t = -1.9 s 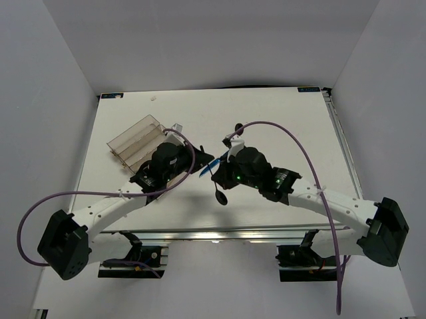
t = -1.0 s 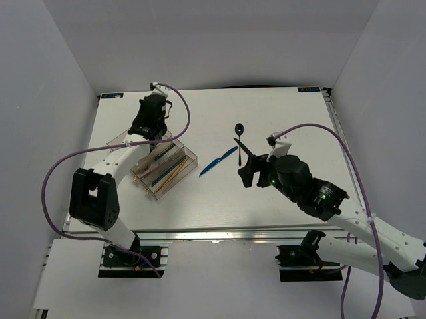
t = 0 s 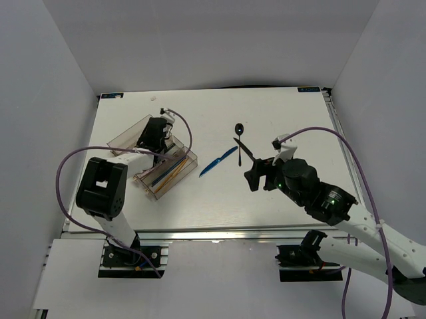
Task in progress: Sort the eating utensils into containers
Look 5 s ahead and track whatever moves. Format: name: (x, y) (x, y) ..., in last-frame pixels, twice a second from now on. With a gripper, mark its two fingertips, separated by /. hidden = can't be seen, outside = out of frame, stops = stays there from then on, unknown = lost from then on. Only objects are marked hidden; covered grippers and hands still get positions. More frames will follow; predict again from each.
black spoon: (240, 144) (240, 144) hidden (240, 144) (240, 144) (241, 144) (242, 146) (243, 136) (231, 145) (222, 151) (211, 142)
robot's left gripper: (143, 132)/(150, 135) (124, 112)/(148, 113) (119, 152)/(143, 146) (124, 158)/(147, 152) (125, 157)/(149, 152) (126, 157)/(149, 152) (126, 157)/(149, 152) (145, 151)/(166, 148) (206, 158)/(218, 160) (228, 162)/(232, 163) (216, 153)/(216, 153)
robot's right gripper: (245, 173)/(266, 167) (229, 173)/(250, 167) (234, 153)/(244, 153) (238, 137)/(241, 137) (240, 137)/(242, 137) (241, 138)/(242, 138) (242, 140)/(242, 140) (242, 126)/(242, 126) (231, 136)/(231, 136) (220, 141)/(220, 141) (222, 138)/(242, 138)

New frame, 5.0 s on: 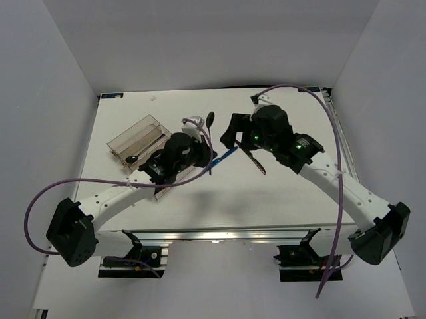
black spoon: (210, 142) hidden hidden hidden (148, 148) stops
black knife: (250, 156) (250, 156) (250, 156) (250, 156) (250, 156) (250, 156) (250, 156) (250, 156) (251, 156) (252, 158) (257, 162)
robot's left gripper: (215, 153)/(215, 153) (155, 140)/(155, 140) (146, 143)/(146, 143) (144, 152)/(144, 152) (139, 150)/(141, 152) (130, 126)/(140, 132) (128, 135)/(150, 133) (124, 171)/(144, 161) (120, 172)/(142, 163) (129, 168)/(150, 161) (150, 165)/(165, 158)
robot's right gripper: (222, 138)/(242, 138) (256, 139)/(277, 139) (255, 153)/(274, 151) (253, 156)/(271, 154) (252, 157)/(271, 154) (250, 156)/(268, 154) (249, 164)/(268, 161) (249, 159)/(263, 155) (256, 167)/(259, 166) (257, 167)/(260, 166) (261, 173)/(264, 173)

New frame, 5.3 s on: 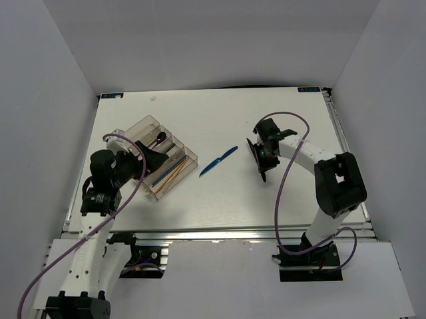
black knife: (257, 160) (245, 154) (236, 151) (231, 152) (219, 150) (141, 124) (137, 128) (138, 134) (129, 129) (115, 105) (119, 107)
robot's left gripper: (153, 163)/(167, 156) (193, 168)/(208, 164) (215, 148)/(230, 143) (227, 147)/(233, 145) (219, 140)/(219, 140) (142, 119)/(142, 119) (128, 123)/(128, 123) (128, 136)/(128, 136) (118, 129)/(118, 129) (106, 109)/(106, 109) (121, 82)/(121, 82)
robot's right gripper: (261, 171)/(264, 170) (253, 164)/(256, 163) (240, 164)/(243, 163) (235, 168)/(238, 167) (233, 163)/(251, 159) (245, 165)/(265, 161) (246, 171)/(265, 167) (242, 175)/(260, 170) (240, 179)/(257, 173) stops

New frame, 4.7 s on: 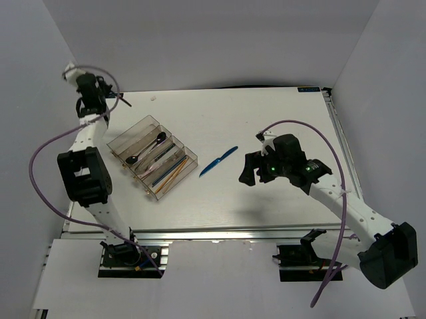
black knife: (109, 89) (126, 121) (134, 127) (135, 131) (136, 140) (136, 141) hidden (136, 141) stops
robot's left gripper: (104, 81)/(104, 81) (129, 116)/(129, 116) (139, 122)/(139, 122) (138, 125)/(139, 126) (135, 122)/(141, 125) (112, 114)/(135, 109) (191, 116)/(211, 119) (228, 142)/(243, 149) (225, 145)/(238, 153) (224, 152)/(231, 156) (224, 154)/(231, 158)
robot's right gripper: (240, 178)/(256, 173) (239, 179)/(255, 173) (238, 180)/(254, 174) (238, 181)/(254, 175) (238, 181)/(254, 175) (251, 171)/(272, 171) (257, 169)/(279, 172) (270, 177)/(292, 180) (269, 183)/(290, 184) stops

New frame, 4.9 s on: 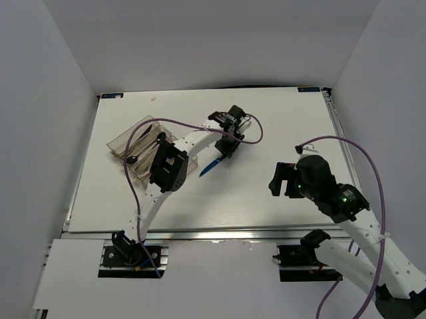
blue knife: (218, 161) (218, 161) (219, 161) (222, 163) (224, 165) (224, 169) (222, 171) (221, 172) (221, 172) (222, 172) (223, 176)
robot's left gripper: (224, 154)/(231, 158) (226, 153)/(234, 157) (228, 152)/(234, 156) (231, 155)/(234, 156) (232, 155)/(235, 156) (232, 158)/(235, 160) (231, 157)/(234, 158) (229, 161)/(232, 162) stops
robot's right gripper: (270, 185)/(292, 185) (270, 185)/(292, 185) (270, 185)/(292, 185) (271, 185)/(293, 185) (271, 186)/(292, 185) (270, 186)/(291, 185) (268, 187)/(289, 186) (268, 187)/(289, 186) (268, 187)/(289, 186) (268, 187)/(289, 186) (254, 195)/(271, 194)

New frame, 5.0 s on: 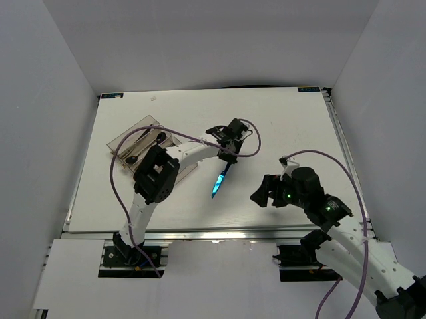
blue knife: (223, 176) (234, 178) (237, 177) (237, 177) (237, 177) (239, 176) (238, 175) (237, 172) (231, 172) (221, 167) hidden
robot's left gripper: (229, 160)/(233, 162) (235, 153)/(237, 154) (218, 155)/(232, 158) (163, 147)/(189, 143) (154, 168)/(179, 167) (159, 168)/(184, 168) (187, 177)/(207, 179) (208, 184)/(225, 187) (221, 177)/(237, 180) (229, 177)/(229, 177) (165, 133)/(166, 133)
robot's right gripper: (251, 196)/(268, 194) (240, 189)/(254, 186) (242, 176)/(260, 178) (237, 168)/(254, 170) (235, 164)/(245, 165) (241, 163)/(241, 163) (238, 162)/(240, 162) (237, 157)/(239, 157) (229, 154)/(231, 154) (225, 152)/(234, 153) (264, 143)/(283, 147)

